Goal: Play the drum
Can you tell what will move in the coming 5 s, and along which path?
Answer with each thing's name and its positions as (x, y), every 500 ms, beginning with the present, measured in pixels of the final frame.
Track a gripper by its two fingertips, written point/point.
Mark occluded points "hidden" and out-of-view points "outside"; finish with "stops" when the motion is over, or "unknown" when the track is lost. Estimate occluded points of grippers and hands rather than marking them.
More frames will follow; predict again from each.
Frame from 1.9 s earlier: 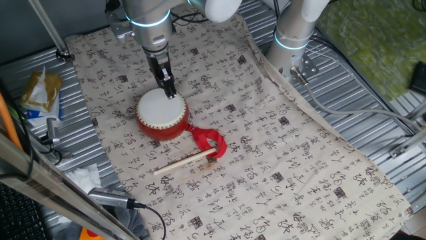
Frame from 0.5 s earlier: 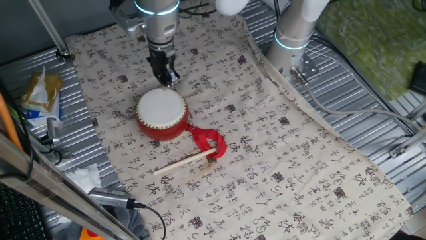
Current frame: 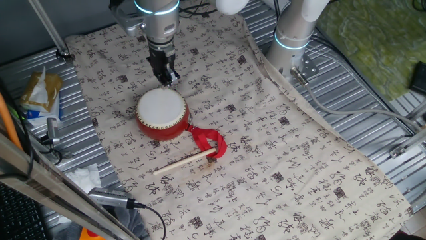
gripper: (165, 88)/(165, 88) (165, 90)/(165, 90) (166, 93)/(164, 90) (168, 97)/(161, 89) (166, 105)/(160, 97) stops

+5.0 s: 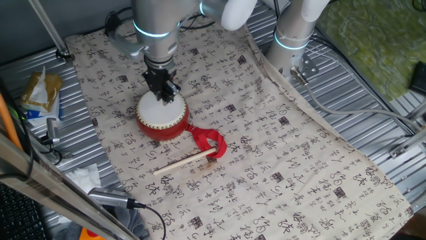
gripper: (165, 103)/(160, 100) (165, 103)/(161, 100) (165, 103)/(161, 100) (176, 118)/(168, 112) (190, 132)/(183, 125) (196, 148)/(192, 142) (197, 146)/(192, 140) (197, 146)/(192, 140) (196, 146)/(192, 141) (196, 149)/(190, 141) (191, 155)/(184, 146)

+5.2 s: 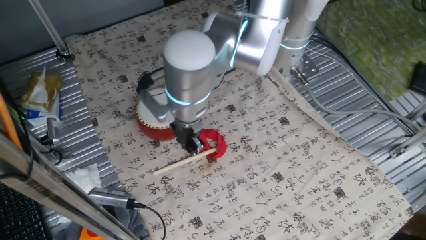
gripper: (189, 153)/(185, 149) (190, 150)/(186, 146) (190, 149)/(186, 145) (189, 148)/(186, 146) (190, 144)/(190, 144) (192, 141)/(192, 141) (193, 144)/(189, 139) (188, 144)/(184, 140) stops

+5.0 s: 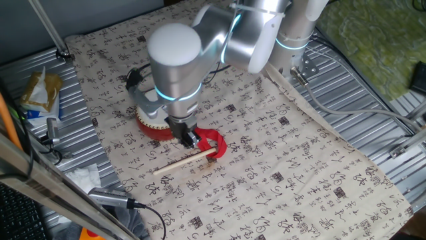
gripper: (187, 147)/(182, 142) (186, 146)/(182, 142) (186, 147)/(182, 143) (180, 151)/(176, 147) (177, 154)/(173, 150) (177, 153)/(174, 148) (185, 151)/(181, 144) (191, 159)/(186, 150) (194, 161)/(190, 151) (198, 161)/(193, 151) (201, 162)/(196, 153)

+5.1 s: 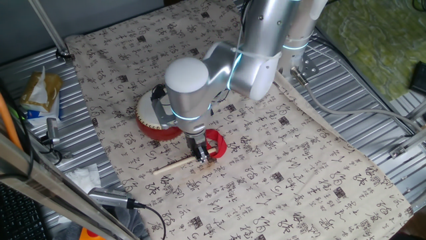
wooden drumstick: (185, 161) (185, 161) (185, 161) (185, 161) (185, 162) (186, 161) (189, 153) (192, 147) (193, 141) (192, 135) (191, 132)
gripper: (201, 160)/(198, 154) (200, 160)/(198, 155) (199, 160)/(197, 155) (199, 160)/(196, 155) (198, 159)/(197, 156) (200, 157)/(198, 154) (202, 147)/(200, 144) (204, 138)/(203, 136) (205, 130)/(203, 127) (204, 126)/(202, 124) (203, 123)/(201, 121)

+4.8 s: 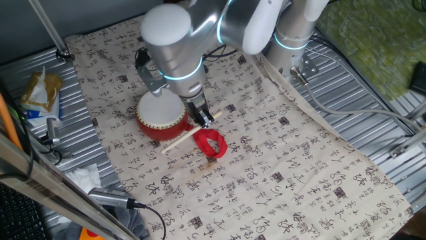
wooden drumstick: (192, 133) (190, 131) (190, 132) (190, 131) (191, 132) (191, 132) (191, 132) (192, 132) (192, 132) (195, 126) (198, 121)
gripper: (203, 125)/(201, 122) (203, 124)/(201, 121) (203, 124)/(201, 121) (203, 124)/(201, 121) (203, 124)/(201, 122) (203, 124)/(200, 122) (203, 124)/(201, 121) (203, 124)/(200, 122) (204, 123)/(201, 121) (208, 114)/(205, 112) (209, 111)/(206, 109)

